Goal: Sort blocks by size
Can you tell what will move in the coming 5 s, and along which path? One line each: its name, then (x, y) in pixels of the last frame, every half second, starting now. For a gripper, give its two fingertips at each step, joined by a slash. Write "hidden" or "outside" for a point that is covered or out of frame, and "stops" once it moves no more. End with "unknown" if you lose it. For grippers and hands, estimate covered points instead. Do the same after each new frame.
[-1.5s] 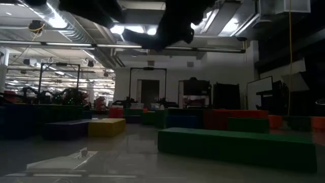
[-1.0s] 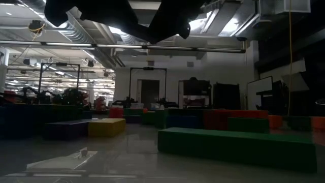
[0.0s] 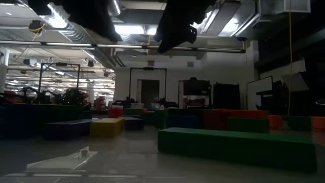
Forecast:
flat dark purple block: (131, 123) (131, 123) (131, 123) (135, 123) (142, 123) (144, 123) (137, 124) (131, 124) (138, 124) (139, 125) (141, 125)
robot's left gripper: (120, 42)/(119, 43) (131, 74)/(123, 73) (129, 116)/(117, 120) (137, 115)/(124, 120) (149, 113)/(136, 118) (147, 121)/(133, 125) (135, 116)/(121, 120) (143, 112)/(127, 117) (142, 117)/(127, 121) (140, 128)/(125, 132) (134, 127)/(126, 128)
robot's right gripper: (156, 38)/(160, 49) (184, 39)/(184, 50) (218, 31)/(217, 39) (223, 43)/(221, 49) (227, 49)/(224, 54) (227, 49)/(224, 54) (227, 49)/(224, 55) (227, 49)/(224, 55) (227, 49)/(224, 55) (227, 49)/(224, 54) (217, 37)/(212, 49)

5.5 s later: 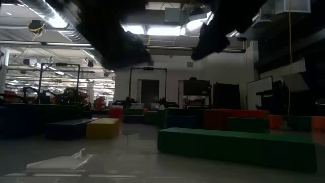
long dark green block: (187, 117) (187, 117) (187, 117) (187, 117) (184, 115) (145, 62) (121, 25) (115, 14) (113, 7) hidden hidden
robot's left gripper: (120, 67)/(113, 63) outside outside outside outside (70, 17)/(64, 9) (108, 7)/outside (109, 7)/outside (114, 11)/(111, 7) (104, 14)/(101, 13) outside
robot's right gripper: (199, 44)/(192, 57) (187, 90)/(181, 94) (187, 93)/(182, 96) (193, 101)/(185, 104) (190, 118)/(186, 117) (143, 59)/(143, 61) (121, 15)/(123, 17) (119, 12)/(122, 13) outside/(115, 2) (114, 3)/(121, 9) (168, 70)/(176, 71)

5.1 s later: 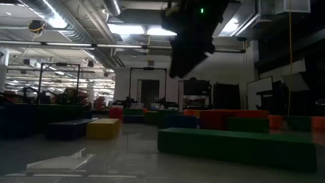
thin dark block: hidden hidden hidden hidden hidden hidden (168, 95) (118, 46) (111, 37) (106, 31) (98, 28)
robot's left gripper: outside outside outside outside outside outside (41, 20)/outside (81, 34)/(89, 17) (97, 31)/(107, 14) (100, 31)/(108, 19) (101, 27)/(103, 23)
robot's right gripper: (172, 74)/(181, 75) (177, 88)/(187, 87) (181, 96)/(192, 95) (181, 97)/(192, 96) (190, 115)/(201, 112) (193, 122)/(199, 121) (167, 95)/(172, 95) (115, 44)/(121, 46) (111, 37)/(116, 38) (105, 30)/(111, 32) (103, 27)/(110, 29)

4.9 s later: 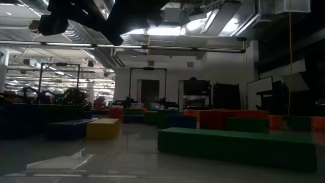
thin dark block: (105, 29) (50, 24) (5, 20) hidden hidden hidden hidden hidden hidden hidden hidden
robot's left gripper: (101, 27)/(103, 23) (83, 25)/(83, 21) outside outside outside outside outside outside outside outside outside
robot's right gripper: (103, 27)/(109, 29) (107, 32)/(118, 36) (199, 73)/(198, 68) (240, 107)/(240, 105) (230, 108)/(230, 106) (239, 109)/(240, 107) (239, 114)/(240, 113) (236, 113)/(238, 112) (219, 103)/(223, 104) (224, 107)/(228, 107) (230, 116)/(234, 116)

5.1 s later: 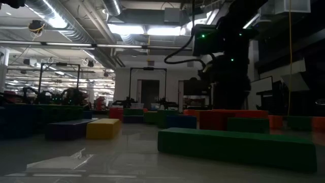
small red block: hidden (211, 98) (246, 29) hidden hidden hidden hidden hidden hidden hidden hidden
thick green block: (168, 119) (168, 119) (168, 119) (168, 119) (168, 119) (168, 119) (168, 119) (168, 119) (167, 119) (167, 119) (172, 102)
robot's left gripper: outside outside outside outside (151, 50)/(152, 42) (165, 94)/(165, 94) (168, 109)/(168, 110) (170, 108)/(170, 109) (167, 112)/(166, 112) (168, 121)/(167, 122) (174, 114)/(174, 114)
robot's right gripper: (229, 117)/(233, 116) (213, 102)/(216, 104) (239, 17)/(236, 30) outside outside outside outside outside outside outside outside

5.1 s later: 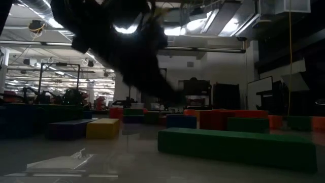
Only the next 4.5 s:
thick green block: (174, 98) (155, 28) (155, 8) (154, 4) (149, 15) (134, 42) (109, 68) (84, 93) hidden hidden
robot's left gripper: (178, 101)/(178, 100) outside outside outside outside (155, 37)/(135, 5) (122, 78)/(108, 54) (81, 90)/(82, 85) (78, 94)/(84, 87) (39, 103)/(47, 96)

